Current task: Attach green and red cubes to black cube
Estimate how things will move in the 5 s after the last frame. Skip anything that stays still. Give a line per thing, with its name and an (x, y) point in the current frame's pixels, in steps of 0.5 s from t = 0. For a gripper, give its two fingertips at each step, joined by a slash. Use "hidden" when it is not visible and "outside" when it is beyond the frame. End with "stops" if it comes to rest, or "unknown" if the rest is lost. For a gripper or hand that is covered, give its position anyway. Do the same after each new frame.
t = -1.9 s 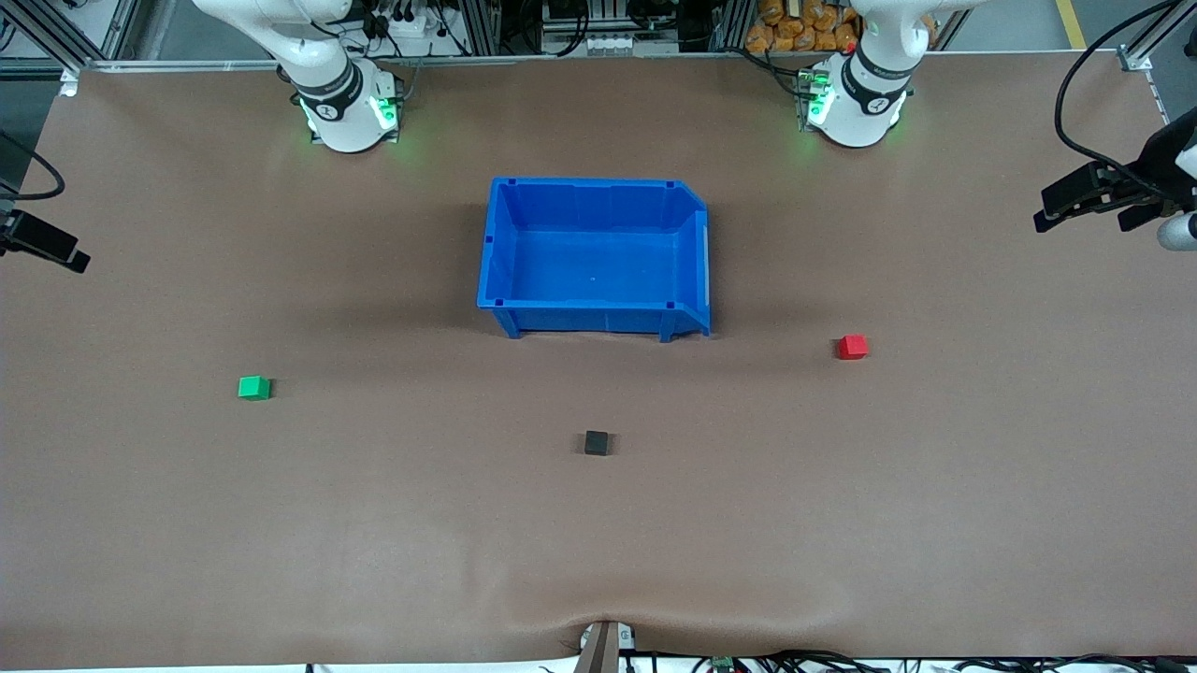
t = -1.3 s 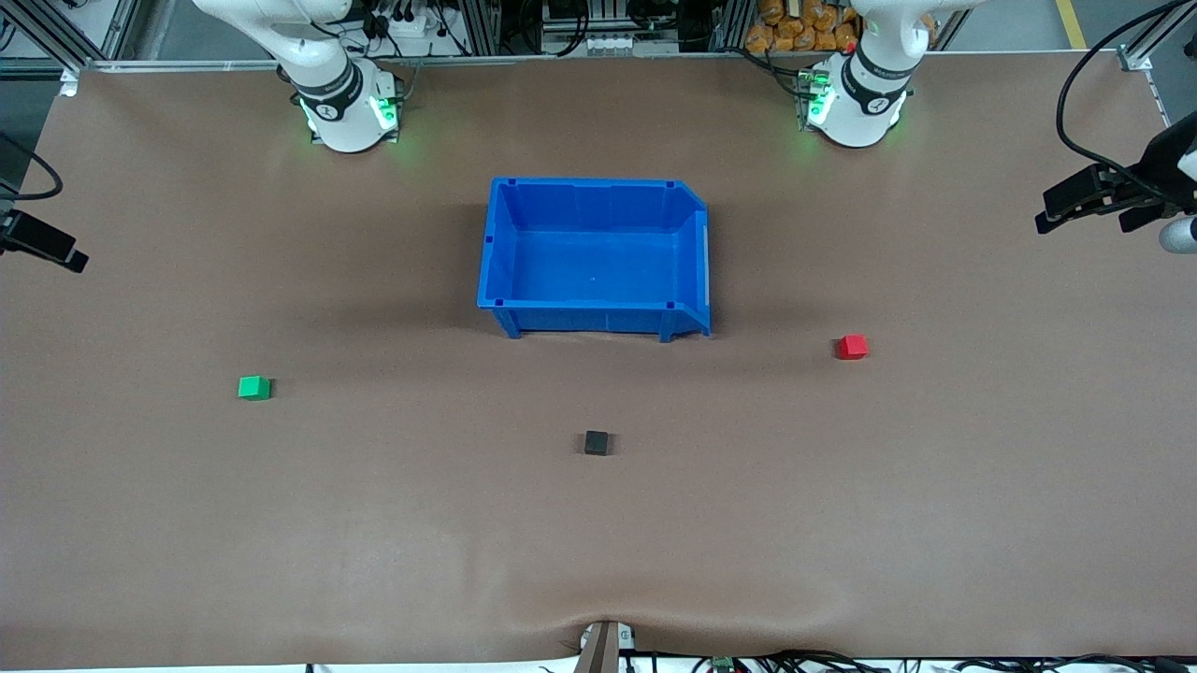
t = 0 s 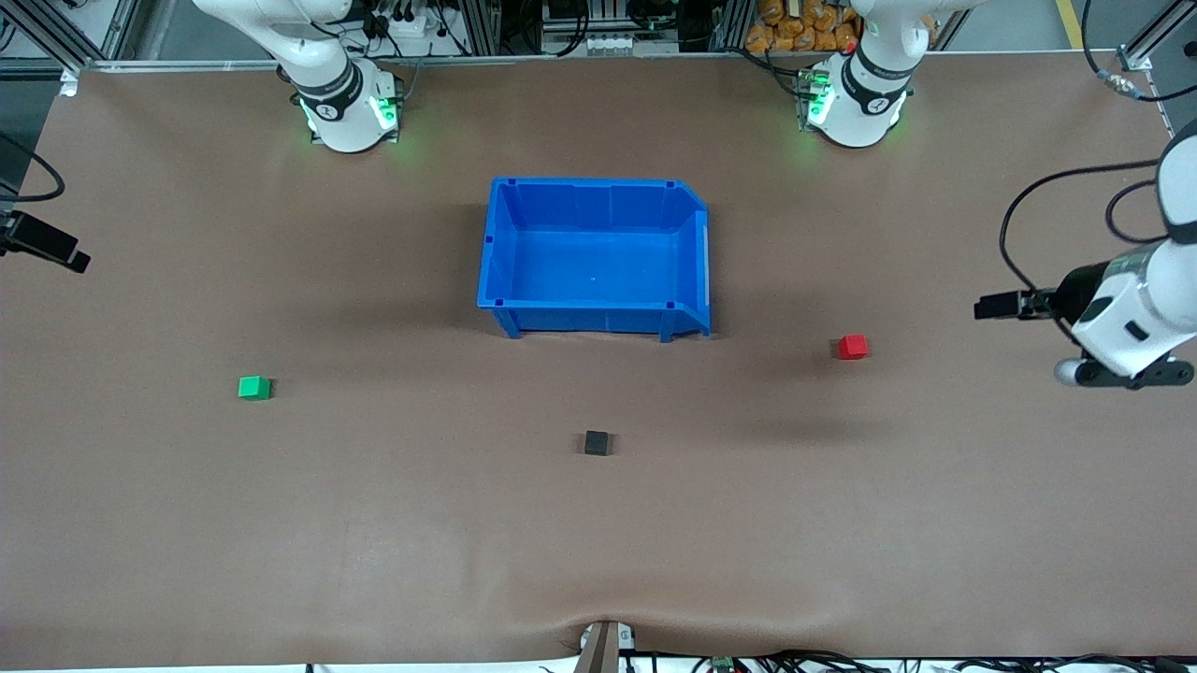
robot's left gripper: (974, 317)/(1038, 316) (913, 351)/(972, 354) (881, 380)/(936, 380) (855, 379)/(907, 377) (848, 376)/(900, 375) (827, 372)/(878, 371) (839, 377)/(889, 374) (835, 378)/(882, 374) (830, 364)/(868, 362) (836, 362)/(861, 360) (839, 358)/(859, 357)
robot's right gripper: (12, 250)/(85, 266) (40, 249)/(112, 262) (77, 270)/(141, 281) (94, 327)/(150, 331) (131, 378)/(183, 378) (187, 390)/(235, 387) (213, 399)/(260, 394) (225, 391)/(271, 386) (228, 394)/(274, 383) (243, 393)/(267, 387) (247, 391)/(266, 386)

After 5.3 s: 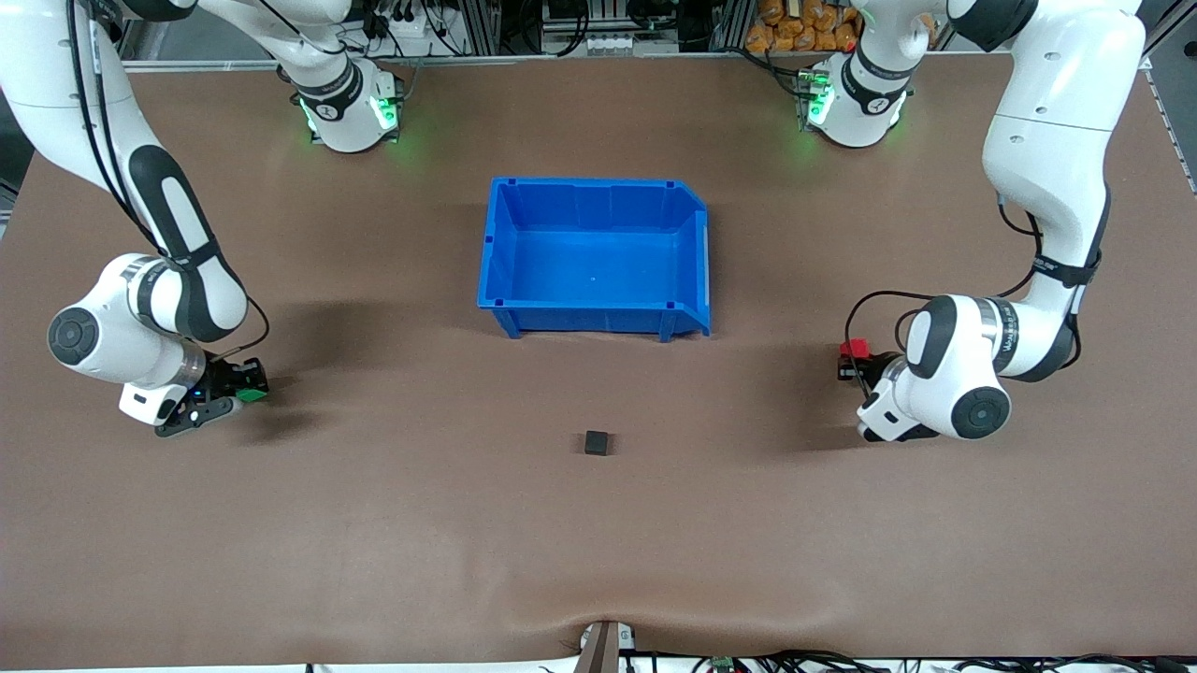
green cube: (251, 389) (207, 407) (187, 437) (172, 470) (188, 488) (254, 484) (319, 479) (356, 478) (343, 482) (344, 482) hidden
red cube: (855, 351) (853, 376) (823, 403) (787, 431) (749, 450) (707, 454) (665, 457) (634, 457) (622, 448) stops
robot's left gripper: (842, 363)/(861, 362) (843, 390)/(863, 387) (839, 428)/(857, 420) (807, 453)/(817, 434) (743, 468)/(746, 446) (695, 478)/(696, 456) (656, 475)/(656, 454) (635, 468)/(636, 447) (624, 459)/(625, 438) (621, 455)/(622, 434) (614, 450)/(615, 429)
robot's right gripper: (243, 394)/(262, 386) (206, 413)/(224, 399) (157, 459)/(174, 440) (157, 493)/(174, 472) (170, 509)/(186, 487) (244, 524)/(256, 500) (319, 506)/(329, 483) (362, 489)/(370, 466) (342, 496)/(352, 473) (341, 496)/(353, 474) (407, 472)/(417, 450)

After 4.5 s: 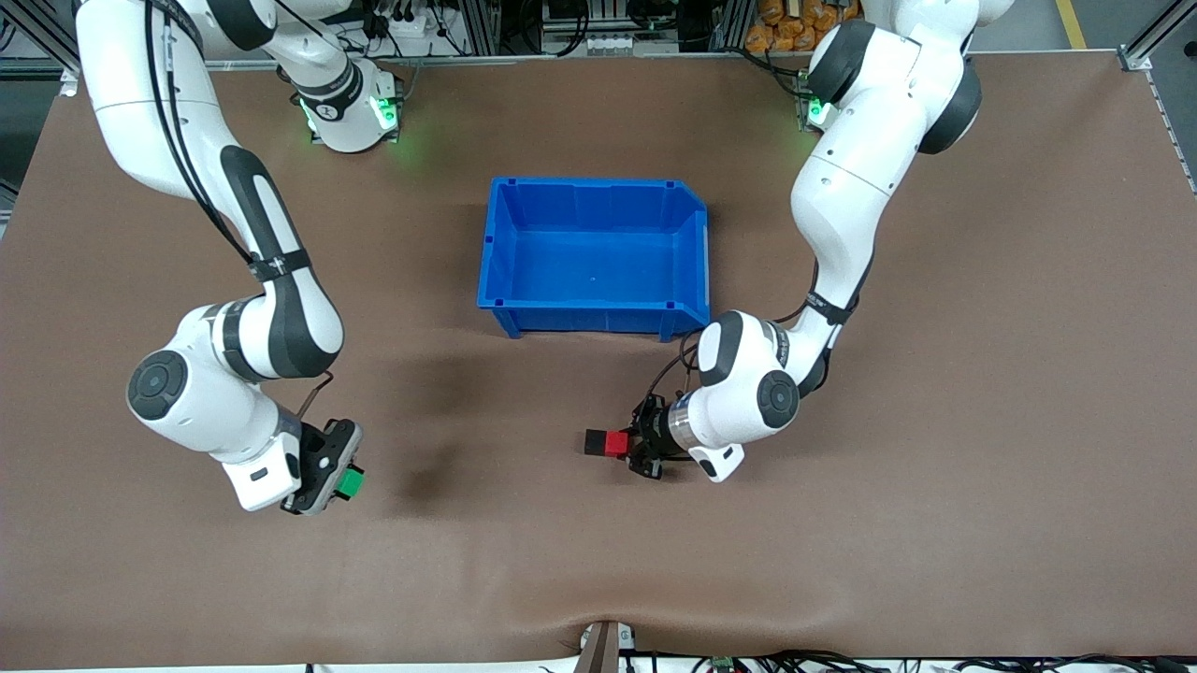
robot's left gripper: (619, 454)/(621, 433) (615, 451)/(616, 429) (628, 475)/(628, 424) (707, 484)/(710, 430) (788, 485)/(803, 432) (857, 475)/(893, 432) (929, 438)/(986, 411) (1011, 388)/(1079, 367) (1017, 338)/(1087, 318) (1006, 283)/(1076, 267) (1075, 214)/(1157, 201)
robot's right gripper: (344, 495)/(356, 473) (417, 469)/(427, 447) (486, 446)/(495, 425) (532, 451)/(538, 430) (540, 451)/(543, 430) (548, 451)/(550, 430) (551, 449)/(555, 429) (561, 449)/(565, 429) (569, 448)/(574, 428) (570, 459)/(579, 426) (561, 471)/(578, 423)

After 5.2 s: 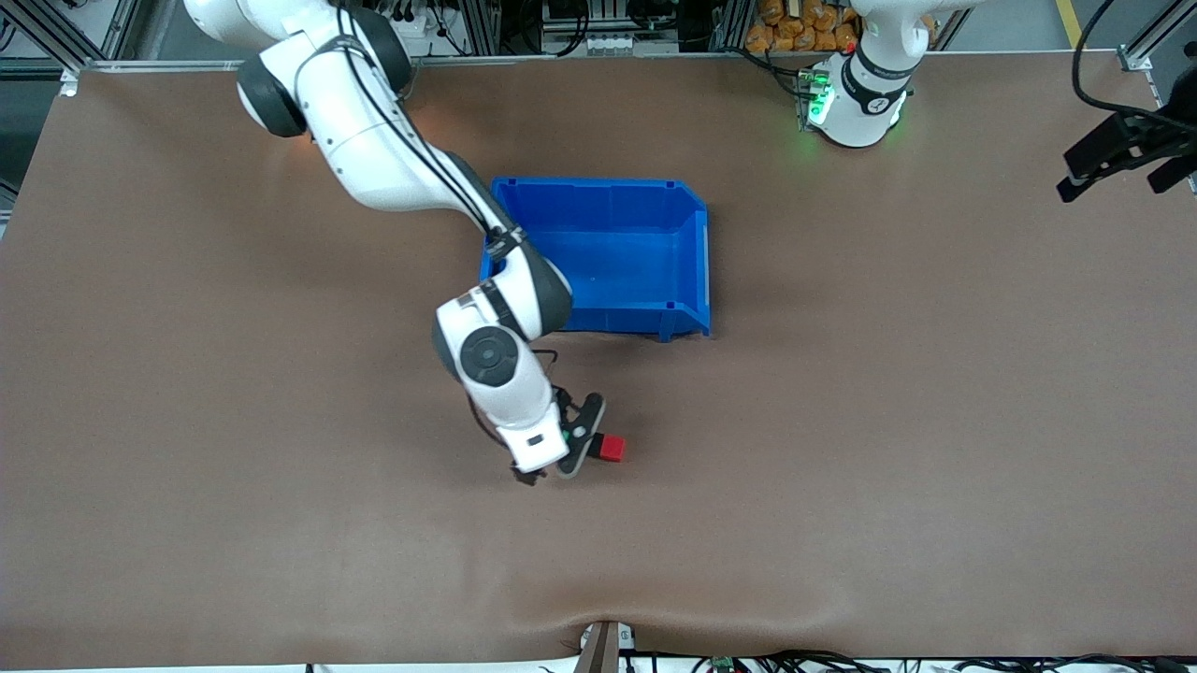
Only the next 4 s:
robot's left gripper: (1057, 205)/(1140, 195) (1036, 244)/(1113, 235) stops
robot's right gripper: (537, 473)/(559, 425) (393, 517)/(441, 479) (247, 529)/(306, 502) (173, 454)/(236, 440) (138, 348)/(200, 350) (128, 283)/(193, 287) (94, 244)/(163, 250) (69, 232)/(143, 240) (75, 232)/(150, 238)

